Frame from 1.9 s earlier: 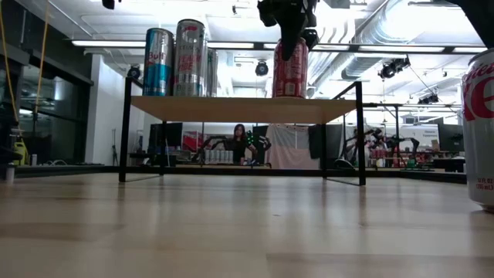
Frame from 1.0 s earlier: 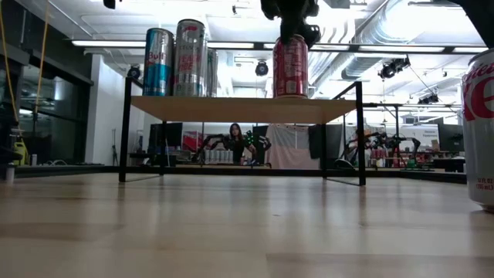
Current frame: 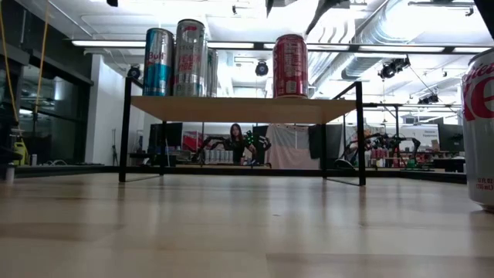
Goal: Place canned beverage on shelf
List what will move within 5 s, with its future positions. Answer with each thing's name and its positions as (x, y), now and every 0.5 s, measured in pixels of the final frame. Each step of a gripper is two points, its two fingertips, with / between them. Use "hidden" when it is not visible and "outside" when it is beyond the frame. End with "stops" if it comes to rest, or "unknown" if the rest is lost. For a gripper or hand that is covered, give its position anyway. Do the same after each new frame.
red Coca-Cola can: (290, 67) (283, 66) (283, 66) (276, 67) (242, 68) stops
robot's right gripper: (270, 23)/(307, 36) (260, 44)/(298, 53) (265, 60)/(305, 65) (272, 64)/(296, 67) (238, 56)/(247, 67) (246, 60)/(248, 73) (240, 58)/(242, 73) (251, 44)/(253, 61) (285, 41)/(286, 63) (273, 64)/(279, 71) (265, 70)/(265, 70)

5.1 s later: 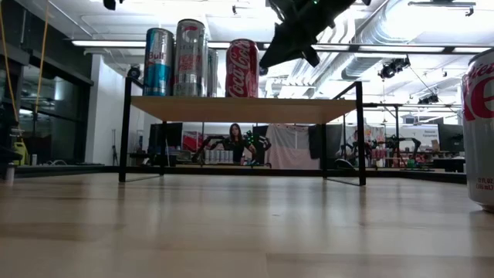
red Coca-Cola can: (242, 69) (236, 71) (231, 72) (228, 71) (226, 70) (221, 70) stops
robot's right gripper: (263, 67)/(263, 67) (256, 79)/(256, 79) (248, 69)/(248, 69) (242, 61)/(242, 61) (247, 68)/(247, 68) (240, 67)/(240, 67) (273, 49)/(273, 49) (284, 17)/(285, 18) outside/(361, 14) outside outside

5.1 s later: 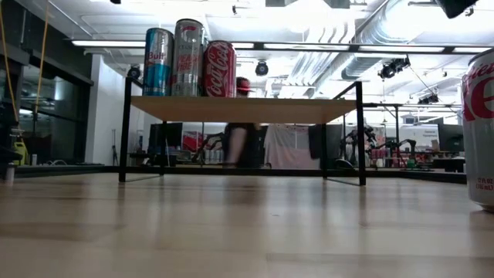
red Coca-Cola can: hidden hidden hidden hidden (485, 68) (358, 28) (301, 28) (294, 18) (284, 0) hidden hidden
robot's right gripper: outside outside outside outside outside outside (303, 19)/(313, 36) outside/(318, 15) outside outside outside

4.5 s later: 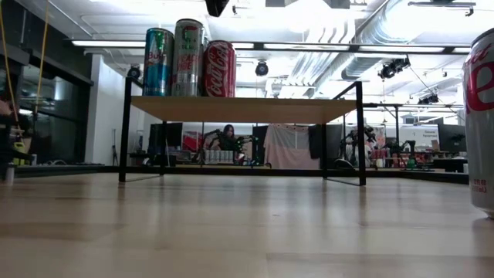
red Coca-Cola can: hidden hidden hidden hidden hidden (286, 0) (297, 16) (290, 47) (272, 70) stops
robot's right gripper: outside outside outside outside outside outside outside (270, 37)/(283, 54) (248, 70)/(266, 76) (243, 64)/(265, 72) (270, 36)/(287, 49)

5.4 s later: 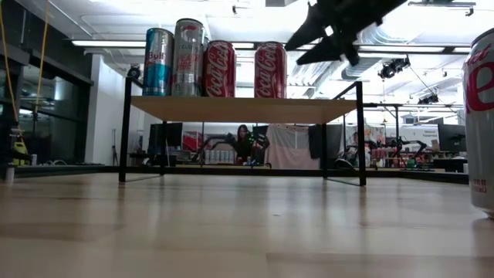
red Coca-Cola can: (270, 71) (269, 72) (261, 76) (247, 78) (245, 78) (242, 79) (240, 79) (235, 80) (230, 80) stops
robot's right gripper: (288, 51)/(298, 63) (281, 70)/(281, 70) (278, 71)/(278, 71) (264, 78)/(264, 78) (262, 74)/(262, 74) (252, 78)/(252, 78) (255, 69)/(255, 69) (246, 77)/(246, 77) (249, 75)/(249, 75) (243, 74)/(243, 74) (257, 64)/(257, 64)

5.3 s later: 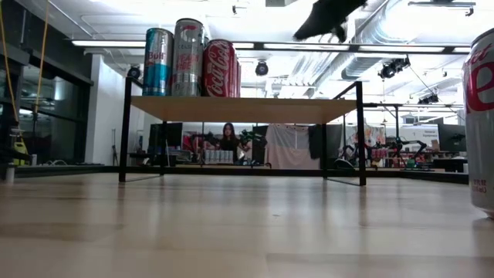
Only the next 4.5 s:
robot's right gripper: (293, 41)/(293, 41) outside outside outside (316, 22)/(316, 22) (317, 26)/(317, 26) (317, 28)/(317, 28) (317, 29)/(317, 29) (318, 31)/(318, 31) (319, 33)/(319, 33)

